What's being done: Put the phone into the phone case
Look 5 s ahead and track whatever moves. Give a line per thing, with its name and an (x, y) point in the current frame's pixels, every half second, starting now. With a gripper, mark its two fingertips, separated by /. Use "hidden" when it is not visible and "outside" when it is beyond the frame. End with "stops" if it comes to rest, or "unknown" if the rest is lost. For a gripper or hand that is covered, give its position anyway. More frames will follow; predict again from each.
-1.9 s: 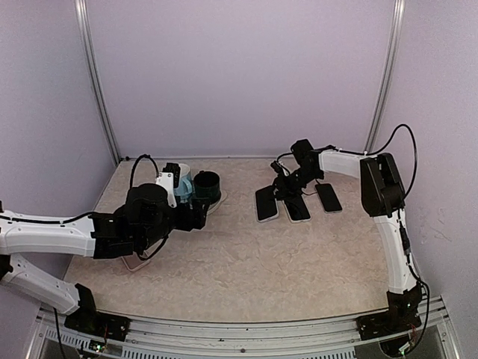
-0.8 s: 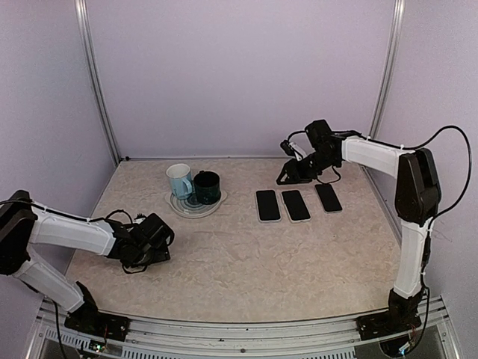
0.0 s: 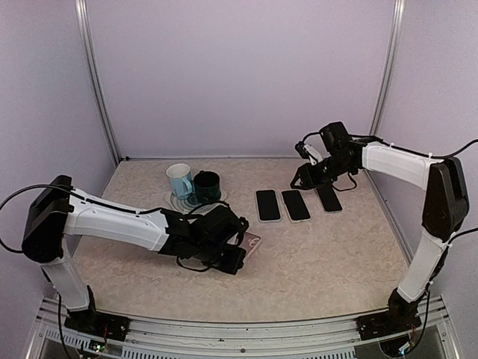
pink phone case: (240, 250) (271, 258) (270, 258) (270, 259) (274, 259) (274, 258) (274, 258) (274, 258) (274, 258) (274, 258) (280, 258)
black phone: (328, 197) (328, 197) hidden hidden hidden (328, 197) (328, 197) (328, 197) (331, 203) (335, 210) (329, 208)
robot's left gripper: (241, 266)/(241, 266) (262, 275)/(273, 282) (234, 243)/(240, 245) (245, 269)/(249, 272) (259, 274)/(263, 277) (253, 255)/(262, 260) (205, 203)/(235, 213) (201, 202)/(231, 213) (204, 204)/(233, 217) (238, 256)/(250, 271) (265, 265)/(273, 278)
robot's right gripper: (292, 186)/(302, 185) (311, 195)/(322, 194) (301, 233)/(306, 231) (295, 257)/(298, 256) (283, 245)/(287, 244) (307, 193)/(330, 191) (312, 192)/(333, 188) (316, 197)/(337, 193) (320, 200)/(336, 196) (325, 209)/(341, 207) (318, 206)/(336, 203)

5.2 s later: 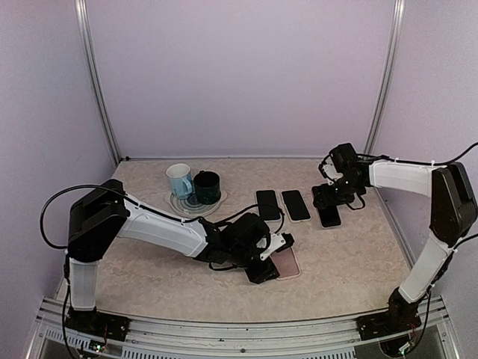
black phone: (326, 206) (293, 232) (285, 248) (284, 255) (284, 258) (284, 259) (283, 259) (283, 260) stops
robot's left gripper: (270, 264)/(278, 277) (230, 221)/(245, 229) (210, 217)/(227, 222) (209, 219)/(225, 225) (207, 221)/(224, 227) (207, 221)/(223, 227) (206, 222)/(223, 228) (206, 224)/(223, 229) (207, 225)/(224, 231) (209, 226)/(225, 231) (247, 249)/(253, 255)
robot's right gripper: (314, 204)/(333, 200) (280, 229)/(301, 223) (272, 247)/(294, 242) (272, 251)/(294, 246) (270, 256)/(292, 251) (267, 266)/(296, 257) (269, 268)/(297, 258) (263, 258)/(291, 248) (265, 255)/(286, 248) (264, 258)/(289, 249) (291, 251)/(303, 248)

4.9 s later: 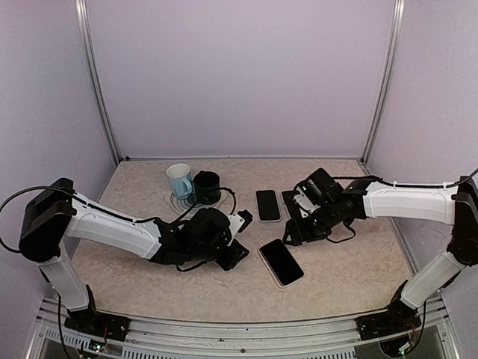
black phone: (282, 263) (279, 263) (277, 264) (277, 264) (277, 264) (277, 264) (276, 264) (277, 267) (278, 268) (278, 268) (272, 265)
robot's left gripper: (237, 244)/(247, 253) (256, 264)/(261, 269) (259, 265)/(263, 271) (258, 264)/(262, 270) (250, 255)/(256, 260) (246, 251)/(251, 256) (248, 253)/(253, 258) (248, 253)/(253, 258) (258, 242)/(264, 248) (259, 252)/(262, 256) (227, 237)/(238, 245)
robot's right gripper: (283, 244)/(300, 240) (294, 268)/(298, 267) (288, 270)/(292, 269) (287, 272)/(293, 270) (281, 252)/(294, 247) (275, 246)/(280, 245) (276, 251)/(277, 251) (268, 244)/(269, 243) (286, 257)/(289, 255) (291, 271)/(294, 270) (270, 266)/(298, 256)

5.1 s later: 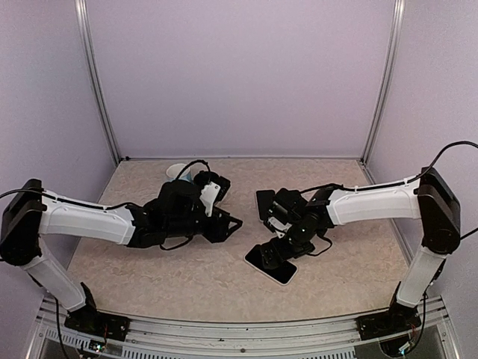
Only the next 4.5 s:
pink phone case: (270, 265) (270, 266) (268, 267) (270, 266) (315, 201) (330, 193) (328, 201) stops
black phone: (270, 264) (270, 265) (268, 266) (270, 266) (315, 200) (330, 192) (328, 201) stops
robot's left gripper: (229, 216)/(241, 224) (225, 217)/(238, 225) (222, 219)/(235, 227) (212, 212)/(227, 220) (173, 190)/(191, 192) (160, 201)/(178, 201) (160, 201)/(178, 200) (153, 200)/(171, 199) (136, 190)/(155, 186) (121, 197)/(150, 190)
robot's right gripper: (264, 266)/(291, 255) (257, 269)/(278, 251) (255, 275)/(273, 255) (260, 273)/(274, 255) (304, 199)/(323, 194) (317, 194)/(335, 193) (318, 201)/(336, 200) (314, 192)/(338, 192) (341, 188)/(367, 188) (356, 194)/(384, 196)

